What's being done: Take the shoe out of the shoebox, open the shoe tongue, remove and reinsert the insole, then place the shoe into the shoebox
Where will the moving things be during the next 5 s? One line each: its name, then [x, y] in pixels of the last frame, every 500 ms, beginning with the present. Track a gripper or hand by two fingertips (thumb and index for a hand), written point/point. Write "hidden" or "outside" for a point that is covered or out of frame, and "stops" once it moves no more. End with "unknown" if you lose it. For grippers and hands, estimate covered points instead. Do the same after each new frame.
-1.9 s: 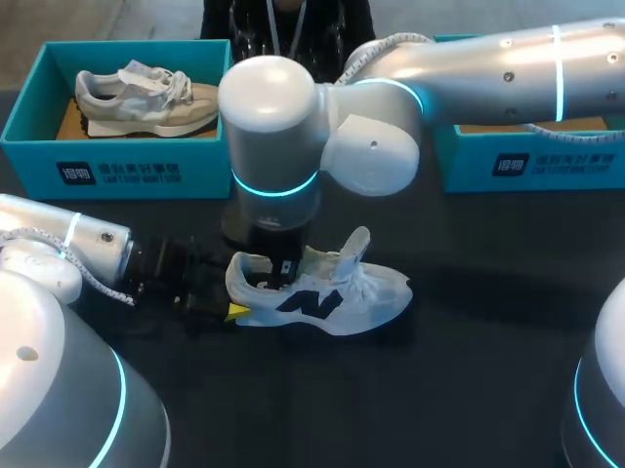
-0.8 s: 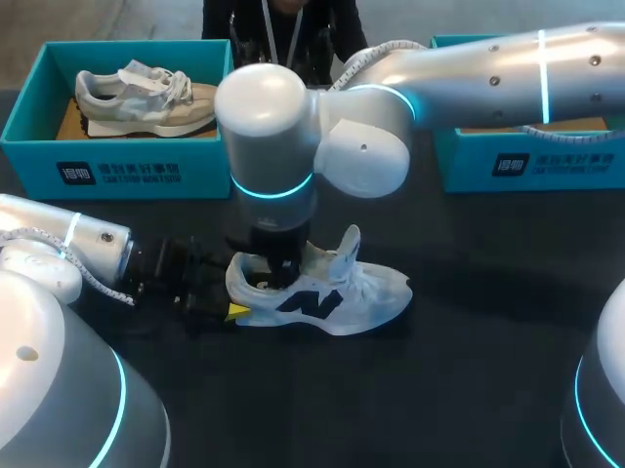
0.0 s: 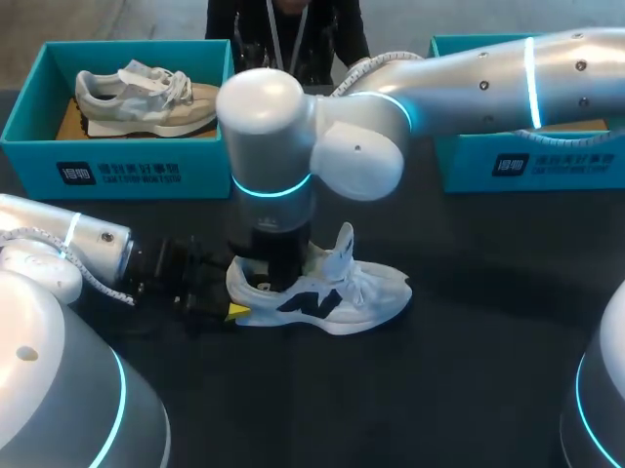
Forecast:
hand on the left: outside outside outside outside [278, 76]/[289, 90] [286, 77]/[295, 92] stops
robot's right gripper: [291, 299]/[297, 279] [292, 300]/[295, 292] [295, 301]/[296, 298] [303, 297]/[303, 295] [313, 286]/[313, 286] [307, 272]/[307, 272] [309, 265]/[309, 265] [297, 276]/[297, 274] [291, 292]/[296, 275] [289, 303]/[294, 285] [292, 300]/[293, 296]

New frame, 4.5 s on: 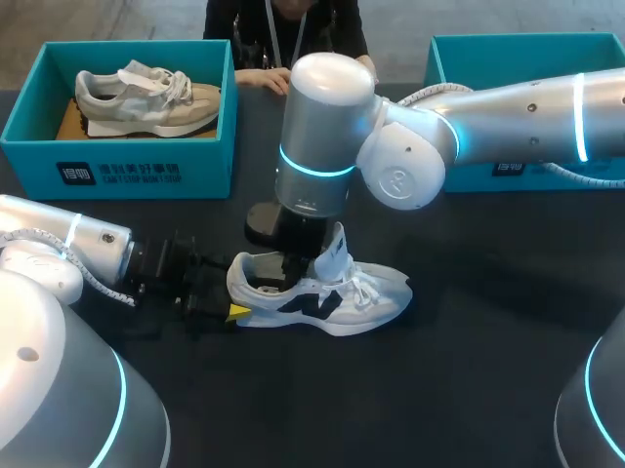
black insole with white logo: [319, 299] [319, 299] [319, 299] [319, 295] [317, 290] [308, 283] [299, 276] [292, 270] stops
robot's right gripper: [289, 303]/[294, 285] [292, 300]/[293, 296] [291, 298]/[292, 296] [304, 284]/[304, 284] [308, 270]/[308, 270] [302, 256]/[302, 256] [287, 248]/[287, 248] [269, 247]/[269, 247] [272, 256]/[276, 236] [280, 254]/[284, 229] [292, 251]/[290, 231]

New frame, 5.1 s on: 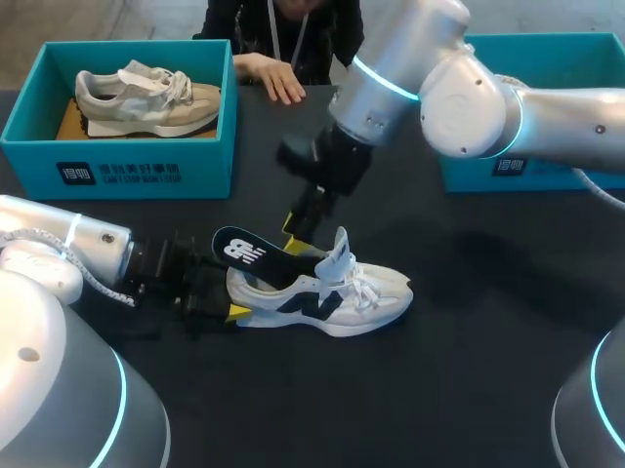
black insole with white logo: [292, 271] [292, 271] [292, 271] [291, 270] [279, 246] [267, 218] [257, 181] [251, 141] [257, 136] [262, 130] [281, 113]
hand on the left: [292, 75]/[305, 97] [292, 75]/[305, 97] [292, 75]/[305, 96] [293, 75]/[306, 96] [292, 76]/[304, 95] [288, 75]/[300, 93] [281, 71]/[291, 89] [272, 65]/[277, 83] [280, 68]/[288, 88] [287, 70]/[298, 93] [285, 71]/[296, 94]
robot's right gripper: [291, 252]/[289, 234] [280, 257]/[278, 245] [273, 266]/[270, 255] [270, 260]/[269, 259] [262, 237]/[262, 237] [250, 199]/[250, 198] [239, 157]/[239, 156] [236, 125]/[236, 125] [237, 125]/[237, 125] [237, 125]/[237, 125] [273, 100]/[273, 99]

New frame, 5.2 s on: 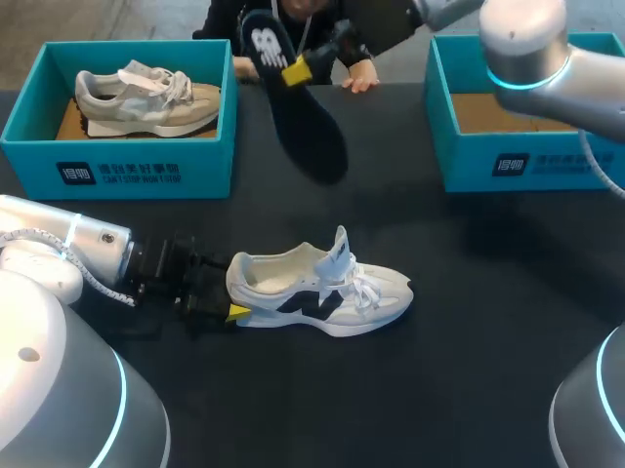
black insole with white logo: [296, 99] [311, 81] [316, 83] [321, 83] [331, 80] [353, 82] [378, 86] [403, 90] [406, 114] [407, 134] [410, 144]
hand on the left: [278, 70]/[288, 92] [278, 68]/[287, 95] [282, 68]/[290, 95] [285, 70]/[293, 96] [289, 71]/[297, 98] [291, 72]/[300, 97] [293, 73]/[303, 96] [294, 74]/[306, 95] [295, 74]/[305, 93] [291, 74]/[303, 93] [287, 73]/[298, 91]
robot's right gripper: [286, 79]/[286, 79] [302, 51]/[302, 51] [307, 47]/[307, 47] [314, 32]/[314, 33] [325, 32]/[325, 33] [326, 34]/[326, 34] [344, 43]/[345, 43] [398, 44]/[398, 45] [407, 69]/[408, 69] [402, 96]/[402, 96] [409, 109]/[410, 109]

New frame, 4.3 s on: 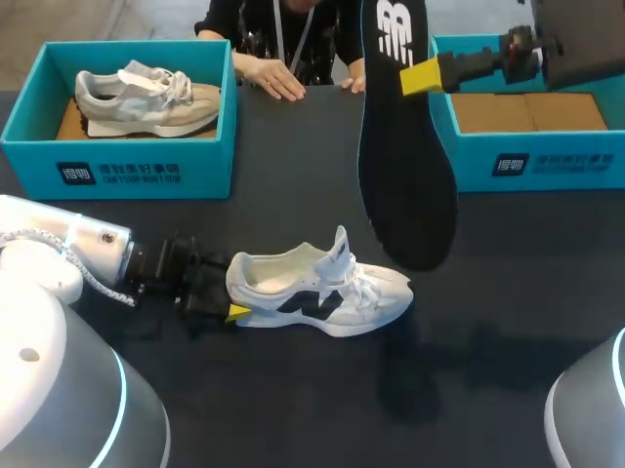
black insole with white logo: [406, 130] [409, 140] [412, 151] stops
hand on the left: [293, 75]/[305, 94] [288, 73]/[300, 92] [284, 71]/[296, 90] [271, 65]/[283, 80] [253, 56]/[264, 63] [244, 59]/[252, 68] [240, 70]/[252, 80] [255, 71]/[269, 80] [272, 65]/[280, 75] [325, 79]/[336, 90] [327, 78]/[339, 94]
hand on the right: [343, 87]/[355, 92] [343, 87]/[355, 92] [343, 87]/[355, 92] [343, 87]/[355, 92] [343, 87]/[355, 92] [342, 88]/[355, 92] [340, 87]/[353, 91] [342, 79]/[355, 86] [347, 68]/[361, 77] [367, 75]/[377, 86] [368, 77]/[378, 88]
robot's left gripper: [253, 277]/[249, 310] [253, 277]/[249, 310] [253, 275]/[249, 309] [242, 265]/[237, 308] [231, 257]/[220, 301] [218, 252]/[202, 292] [214, 247]/[197, 288] [220, 246]/[202, 287] [227, 244]/[210, 285] stops
robot's right gripper: [402, 85]/[402, 85] [406, 105]/[407, 106] [411, 111]/[411, 111] stops

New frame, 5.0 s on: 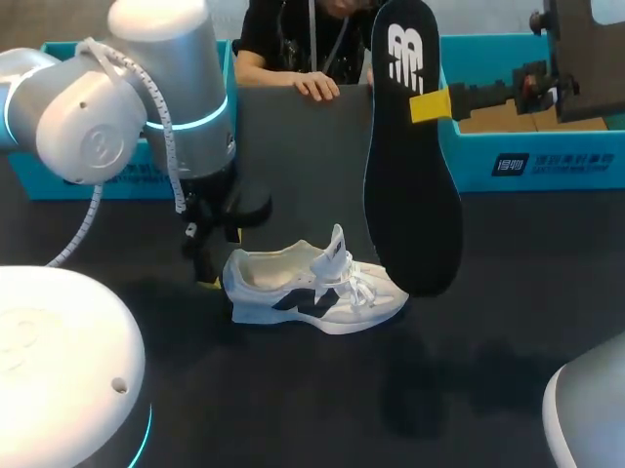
white sneaker with black logo: [314, 288] [314, 288] [314, 288] [314, 288] [314, 288] [310, 288] [304, 286] [301, 278] [309, 271] [316, 269] [324, 267]
robot's left gripper: [232, 244]/[215, 285] [243, 237]/[225, 278] [275, 219]/[259, 261] [304, 226]/[288, 266] [314, 239]/[300, 275] [312, 259]/[307, 269] [303, 263]/[302, 264] [307, 261]/[305, 261] [316, 254]/[314, 254] [332, 251]/[330, 251] [350, 258]/[345, 258]

